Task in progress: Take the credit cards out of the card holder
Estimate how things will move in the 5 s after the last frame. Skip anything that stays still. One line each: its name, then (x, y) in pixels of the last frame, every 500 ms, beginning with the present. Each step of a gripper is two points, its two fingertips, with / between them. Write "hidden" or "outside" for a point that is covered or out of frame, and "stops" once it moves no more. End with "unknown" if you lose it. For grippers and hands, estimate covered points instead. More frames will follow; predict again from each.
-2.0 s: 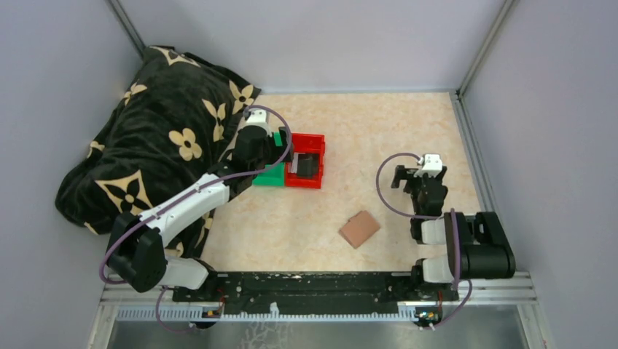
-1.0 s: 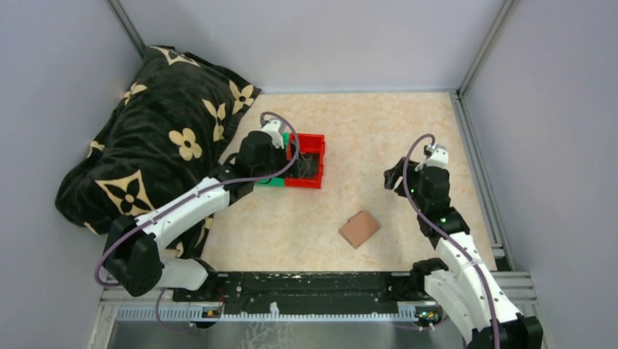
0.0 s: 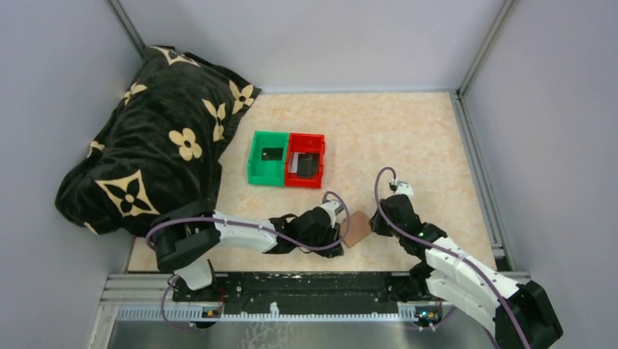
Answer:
brown card holder: (355, 228) (354, 223) (350, 224) (350, 224) (350, 224) (353, 212) (358, 198) hidden (344, 195) (346, 198) (348, 202)
robot's left gripper: (339, 250)/(342, 251) (336, 233)/(337, 233) (317, 217)/(332, 220) (311, 223)/(325, 226) (328, 234)/(337, 236) (327, 232)/(336, 234) (320, 223)/(338, 227) (314, 218)/(333, 222) (301, 213)/(321, 215) (300, 212)/(313, 213) (306, 204)/(317, 206)
robot's right gripper: (370, 221)/(373, 222) (372, 225)/(372, 225) (366, 233)/(367, 233) (357, 218)/(374, 217) (355, 220)/(369, 218) (356, 223)/(356, 223) (363, 199)/(363, 199) (374, 186)/(374, 186) (341, 205)/(344, 203) (347, 197)/(354, 195) (350, 192)/(352, 192)

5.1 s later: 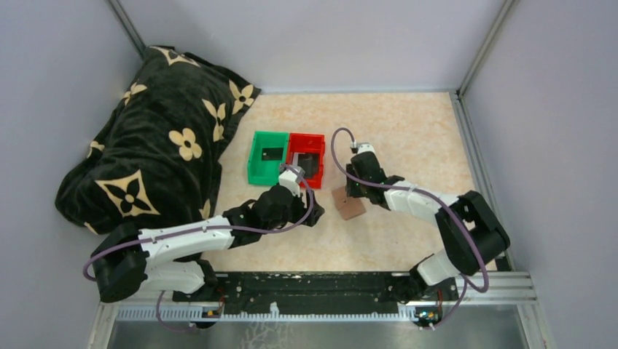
brown card holder: (349, 202) (347, 210) (345, 223) (346, 223) (345, 223) (345, 223) (344, 224) (340, 225) (335, 226) (329, 226) (323, 227)
robot's left gripper: (305, 204)/(323, 209) (310, 200)/(329, 213) (321, 206)/(337, 222) (329, 212)/(340, 228) (332, 212)/(343, 228) (335, 212)/(345, 227) (343, 215)/(345, 217) (341, 221)/(341, 221) (336, 207)/(336, 207) (327, 211)/(327, 211) (309, 211)/(309, 211)
robot's right gripper: (347, 188)/(353, 187) (344, 195)/(351, 194) (345, 204)/(352, 204) (351, 206)/(351, 206) (347, 224)/(347, 224) (345, 224)/(345, 224) (346, 223)/(346, 223) (346, 224)/(346, 224) (349, 220)/(354, 220) (344, 220)/(350, 220) (334, 222)/(338, 222)

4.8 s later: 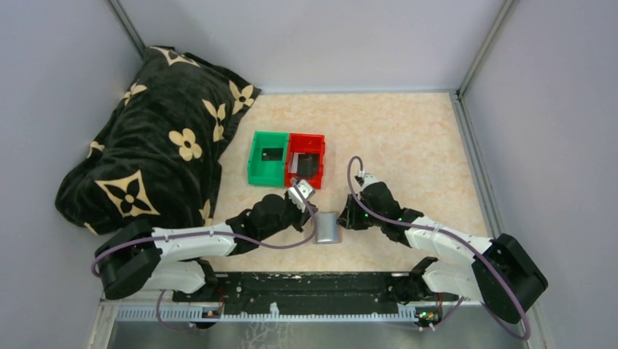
brown card holder: (325, 227) (319, 229) (315, 230) (318, 229) (322, 227) (327, 221) (320, 222) (311, 228) (310, 230) (311, 230) (320, 227)
robot's left gripper: (317, 208)/(317, 208) (297, 221)/(297, 221) (289, 223)/(302, 231) (293, 220)/(308, 229) (295, 220)/(310, 228) (303, 221)/(317, 230) (288, 227)/(303, 234) (281, 225)/(297, 232) (295, 217)/(300, 218) (306, 227)/(306, 227) (304, 227)/(304, 227)
robot's right gripper: (337, 221)/(342, 220) (330, 221)/(334, 220) (327, 224)/(331, 224) (326, 229)/(330, 228) (322, 229)/(323, 229) (329, 220)/(329, 220) (322, 227)/(323, 227) (310, 236)/(320, 231) (308, 241)/(315, 237) (309, 240)/(313, 238) (317, 228)/(324, 225)

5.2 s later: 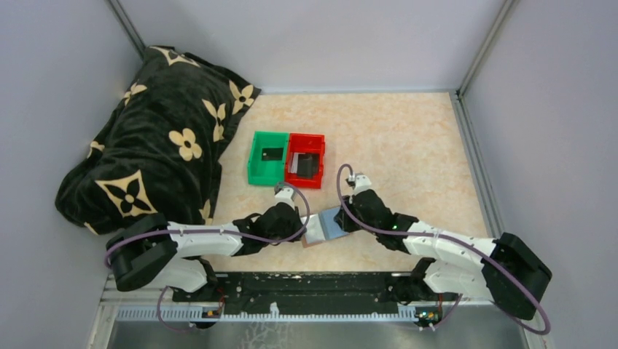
brown card holder: (324, 226) (324, 226) (323, 226) (323, 225) (322, 226) (317, 227) (312, 228) (304, 233) (296, 238) (296, 236) (298, 227)
robot's left gripper: (304, 228)/(305, 228) (304, 229)/(305, 229) (305, 230)/(305, 230) (305, 230)/(305, 230) (306, 230)/(307, 230) (306, 230)/(307, 230) (301, 233)/(301, 233) (296, 235)/(297, 235) (281, 228)/(283, 228) (278, 235)/(281, 235) (276, 232)/(279, 232)
robot's right gripper: (335, 218)/(336, 217) (343, 223)/(344, 222) (339, 221)/(339, 220) (344, 221)/(345, 220) (340, 224)/(341, 223) (332, 225)/(333, 224) (325, 226)/(326, 225) (312, 227)/(313, 226) (310, 232)/(310, 232) (310, 231)/(310, 231) (312, 221)/(312, 221)

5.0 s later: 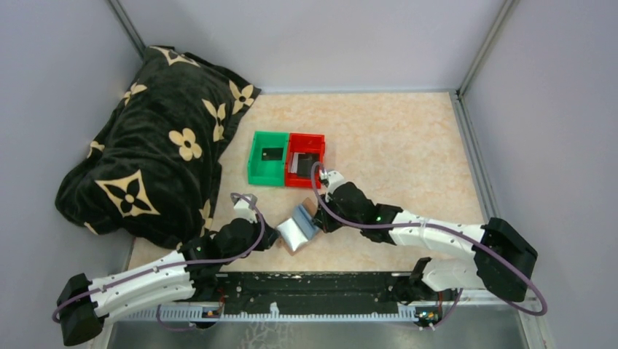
brown card holder: (298, 227) (304, 227) (311, 225) stops
robot's left gripper: (276, 232)/(279, 232) (275, 233)/(278, 233) (276, 231)/(279, 231) (312, 211)/(314, 211) (315, 217)/(317, 217) (304, 215)/(305, 215) (288, 226)/(297, 227) (293, 230)/(295, 230) (298, 220)/(302, 220) (298, 227)/(305, 228) (297, 227)/(303, 228)
robot's right gripper: (312, 221)/(312, 221) (305, 226)/(305, 226) (326, 216)/(326, 216) (329, 216)/(329, 216) (335, 222)/(343, 221) (331, 208)/(331, 208) (319, 212)/(319, 212) (318, 220)/(318, 220) stops

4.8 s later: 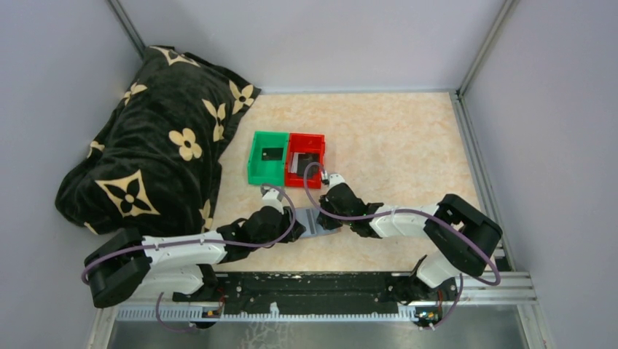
robot's left gripper: (298, 227)/(304, 228) (298, 229)/(305, 229) (302, 229)/(309, 230) (304, 226)/(312, 227) (316, 218)/(324, 219) (310, 216)/(319, 216) (299, 218)/(310, 216) (297, 221)/(307, 218) (295, 223)/(306, 221) (296, 224)/(306, 221) (300, 219)/(311, 217)

